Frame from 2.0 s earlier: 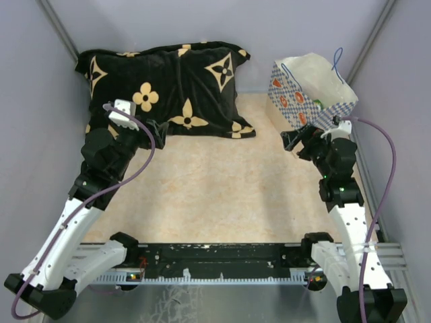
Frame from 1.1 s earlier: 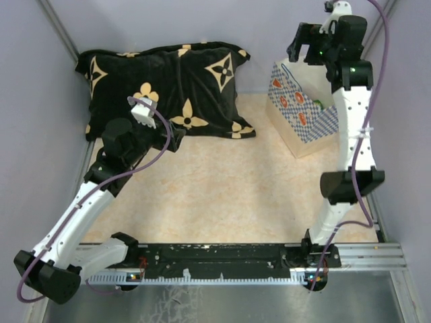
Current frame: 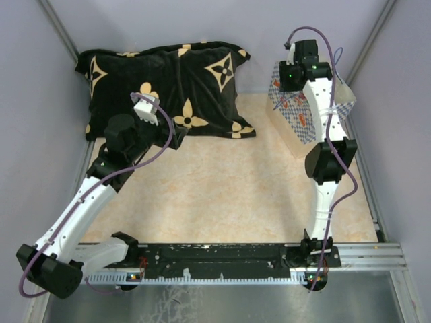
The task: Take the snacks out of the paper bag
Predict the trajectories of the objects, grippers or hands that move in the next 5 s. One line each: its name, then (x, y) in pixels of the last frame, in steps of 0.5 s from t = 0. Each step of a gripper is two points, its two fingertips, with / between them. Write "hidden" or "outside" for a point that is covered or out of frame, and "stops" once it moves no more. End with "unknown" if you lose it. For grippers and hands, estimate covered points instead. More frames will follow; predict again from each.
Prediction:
blue checkered paper bag: (310, 104) (310, 104) (308, 105) (296, 112) (288, 134) (288, 133) (292, 122) (289, 135) (286, 151) (284, 158) (284, 158)
green and yellow Fox's candy packet: hidden hidden hidden (297, 121) (292, 140) (288, 146) (291, 139) (290, 146) (289, 155) (288, 160) (289, 162)
purple Fox's candy packet: hidden hidden hidden hidden (266, 127) (265, 132) (272, 133) (268, 139) (264, 146) (262, 151) (261, 153)
robot's left gripper: (164, 121)/(186, 129) (169, 126)/(187, 133) (172, 135)/(190, 140) (164, 140)/(183, 143) (159, 147)/(180, 149) (164, 151)/(184, 153) (186, 164)/(205, 170) (193, 164)/(212, 172) (218, 162)/(237, 173) (232, 159)/(252, 170) (242, 161)/(244, 162)
robot's right gripper: (279, 90)/(286, 89) (282, 85)/(282, 85) (267, 99)/(267, 99) (268, 139)/(268, 139) (250, 172)/(253, 171) (237, 184)/(259, 174) (246, 182)/(269, 172) (243, 199)/(264, 191) (238, 220)/(258, 214) (238, 218)/(258, 212) (241, 215)/(261, 209)

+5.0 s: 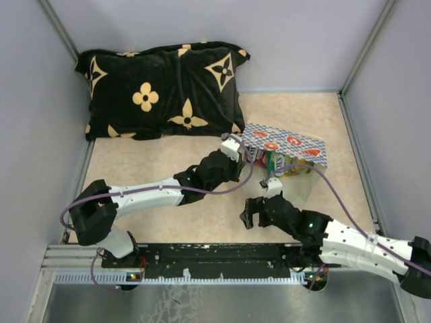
blue checkered paper bag: (284, 158) (281, 155) (280, 153) (280, 149) (279, 144) (279, 143) (279, 142) (280, 138) (282, 135) (288, 131) (285, 134)
green and yellow Fox's candy packet: (289, 162) (287, 164) (283, 163) (281, 157) (280, 154) (280, 154) (278, 153) (280, 150) (283, 147) stops
purple Fox's candy packet: (261, 153) (262, 153) hidden hidden hidden hidden hidden hidden (270, 131) (274, 127) hidden
robot's left gripper: (242, 161)/(244, 162) (241, 156)/(241, 156) (245, 151)/(245, 151) (253, 145)/(253, 145) (251, 139)/(251, 139) (252, 139)/(252, 139) (248, 136)/(248, 136) (246, 130)/(246, 130) (253, 130)/(253, 130) (256, 124)/(256, 124) (229, 136)/(244, 142)
robot's right gripper: (241, 214)/(261, 208) (241, 196)/(261, 186) (247, 197)/(265, 182) (277, 172)/(304, 173) (285, 172)/(311, 176) (285, 162)/(306, 168) (290, 160)/(305, 164) (300, 158)/(306, 160) (304, 155)/(308, 156) (289, 153)/(307, 159) (276, 161)/(301, 163)

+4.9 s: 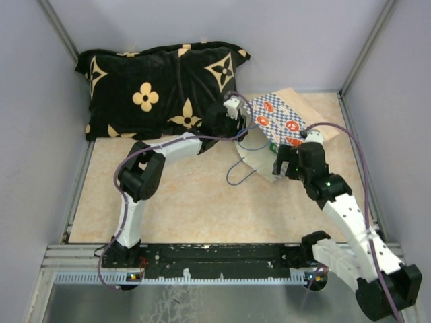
blue checkered paper bag: (286, 133) (280, 139) (280, 139) (280, 139) (280, 139) (280, 139) (283, 138) (295, 132) stops
green and yellow Fox's candy packet: (283, 145) hidden hidden (270, 167) (268, 166) (268, 166) (271, 166) (282, 160) stops
purple Fox's candy packet: hidden hidden hidden hidden hidden hidden (257, 141) (270, 133) stops
robot's left gripper: (236, 127)/(248, 132) (216, 132)/(234, 140) (187, 153)/(204, 155) (182, 162)/(198, 162) (187, 164)/(202, 164) (233, 171)/(245, 174) (250, 168)/(255, 168) (266, 157)/(267, 157) (261, 157)/(262, 157) (259, 154)/(265, 154) (262, 157)/(264, 157)
robot's right gripper: (275, 163)/(300, 167) (268, 154)/(294, 151) (226, 167)/(247, 156) (215, 166)/(233, 156) (220, 160)/(221, 160) (242, 131)/(243, 131) (264, 133)/(264, 133) (280, 126)/(281, 126) stops

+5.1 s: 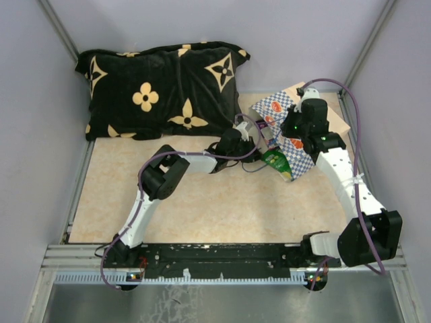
green and yellow Fox's candy packet: (281, 160) (256, 167) (201, 166) hidden (160, 186) (160, 186) (144, 166) (128, 163) (114, 164) (111, 166) (111, 166)
pink-red snack packet: hidden hidden (293, 146) (295, 147) (298, 150) (304, 157) stops
robot's left gripper: (263, 157)/(263, 157) (245, 163)/(245, 163) (166, 143)/(166, 143) (164, 153)/(164, 153) (180, 153)/(199, 158) (151, 175)/(172, 172) (142, 164)/(159, 157) (125, 159)/(144, 152) (109, 161)/(129, 154) (106, 157)/(128, 151) (166, 147)/(181, 140)
robot's right gripper: (282, 125)/(283, 125) (283, 125)/(283, 125) (286, 121)/(286, 121) (282, 125)/(283, 125) (285, 128)/(285, 128) (286, 138)/(286, 138) (283, 141)/(283, 141) (282, 141)/(283, 141) (281, 144)/(282, 144) (277, 144)/(277, 144) (278, 139)/(278, 139)

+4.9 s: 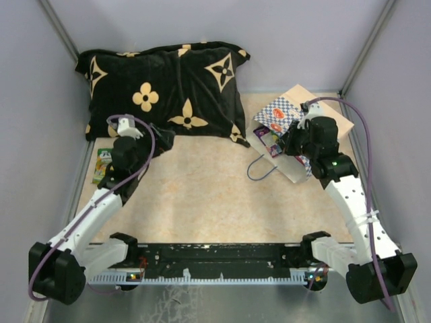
purple Fox's candy packet: (271, 138) (271, 138) (272, 140) (272, 141) (272, 141) (271, 142) (270, 143) (269, 143) (269, 143) (269, 144) (265, 146)
robot's left gripper: (158, 140)/(175, 133) (224, 165)/(231, 156) (259, 154)/(265, 143) (269, 154)/(276, 145) (278, 151)/(285, 144) (273, 153)/(281, 146) (269, 154)/(273, 148) (265, 156)/(267, 151) (262, 156)/(265, 151) (265, 153)/(269, 148) (268, 150)/(270, 148)
robot's right gripper: (278, 140)/(278, 140) (281, 138)/(281, 138) (284, 139)/(284, 139) (285, 141)/(286, 141) stops

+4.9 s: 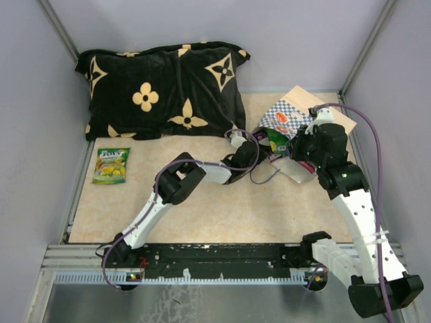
purple Fox's candy packet: (269, 144) (236, 159) (199, 167) (162, 165) (154, 165) (152, 164) stops
dark green snack packet: (279, 140) (277, 143) (276, 146) stops
robot's left gripper: (268, 149)/(270, 148) (249, 159)/(250, 158) (195, 171)/(196, 170) (148, 170)/(149, 170) (155, 173)/(156, 173) (155, 166)/(155, 167) (153, 164)/(155, 165) (146, 162)/(159, 169) (198, 153)/(218, 162) (259, 165)/(267, 164) (267, 162)/(274, 155)

